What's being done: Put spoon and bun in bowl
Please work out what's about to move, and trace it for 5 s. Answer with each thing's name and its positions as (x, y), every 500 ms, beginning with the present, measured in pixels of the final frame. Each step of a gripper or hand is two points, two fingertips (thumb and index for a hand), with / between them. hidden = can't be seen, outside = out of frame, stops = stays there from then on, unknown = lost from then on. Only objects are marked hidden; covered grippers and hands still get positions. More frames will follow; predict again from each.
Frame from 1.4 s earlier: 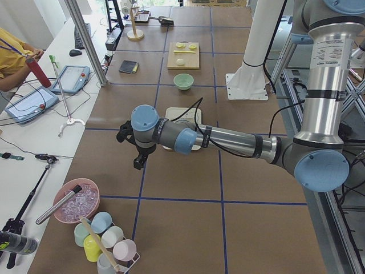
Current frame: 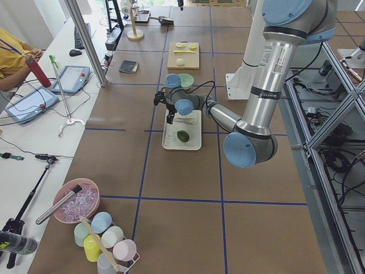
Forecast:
white spoon: (186, 120) (186, 120) (186, 120) (187, 119) (187, 114) (186, 99) (183, 81) (180, 81) (180, 81) (180, 81) hidden
robot's left gripper: (171, 124)/(175, 113) (172, 124)/(176, 115) (174, 123)/(178, 115) (177, 123)/(179, 118) (178, 117)/(179, 115) (177, 98)/(177, 96) (178, 79)/(178, 77) (177, 75)/(178, 74) (174, 79)/(175, 74) (168, 88)/(171, 80) (166, 93)/(170, 84)
robot's right gripper: (185, 12)/(182, 8) (185, 13)/(183, 9) (185, 13)/(183, 10) (185, 14)/(183, 10) (185, 14)/(183, 10) (185, 14)/(183, 11) (185, 15)/(183, 13) (185, 17)/(183, 14) (185, 19)/(183, 17) (182, 26)/(180, 23) (182, 48)/(181, 43)

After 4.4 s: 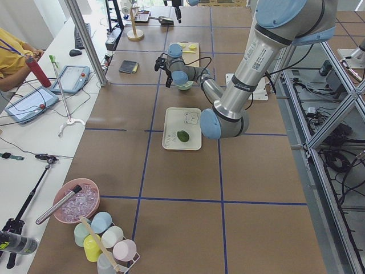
robot's left gripper: (169, 87)/(172, 78) (166, 93)/(170, 85) (166, 92)/(171, 83) (166, 91)/(170, 83) (166, 92)/(170, 83) (166, 92)/(170, 83) (166, 92)/(170, 83) (165, 91)/(170, 83) (166, 91)/(171, 82) (165, 92)/(171, 82) (165, 94)/(170, 84)
robot's right gripper: (183, 24)/(181, 21) (181, 45)/(181, 40) (182, 58)/(183, 52) (183, 62)/(184, 56) (184, 65)/(185, 59) (184, 65)/(185, 60) (184, 65)/(185, 62) (183, 63)/(183, 61) (181, 64)/(181, 62) (188, 73)/(189, 71) (190, 77)/(192, 73)

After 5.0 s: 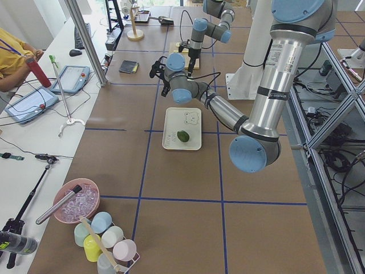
person's hand: (39, 51)/(43, 53) (39, 51)/(43, 53) (39, 50)/(43, 53) (36, 53)/(40, 53) (34, 55)/(37, 54) stops
robot's left gripper: (165, 94)/(170, 84) (163, 106)/(170, 96) (147, 144)/(158, 135) (138, 180)/(149, 168) (142, 180)/(151, 164) (147, 186)/(155, 167) (155, 197)/(162, 177) (152, 194)/(160, 175) (145, 189)/(155, 171) (150, 190)/(158, 171) (151, 192)/(160, 173)
robot's right gripper: (190, 77)/(192, 73) (186, 68)/(189, 63) (182, 44)/(184, 39) (183, 15)/(183, 10) (188, 5)/outside (189, 6)/(188, 2) (188, 7)/(187, 2) (188, 7)/(186, 2) stops

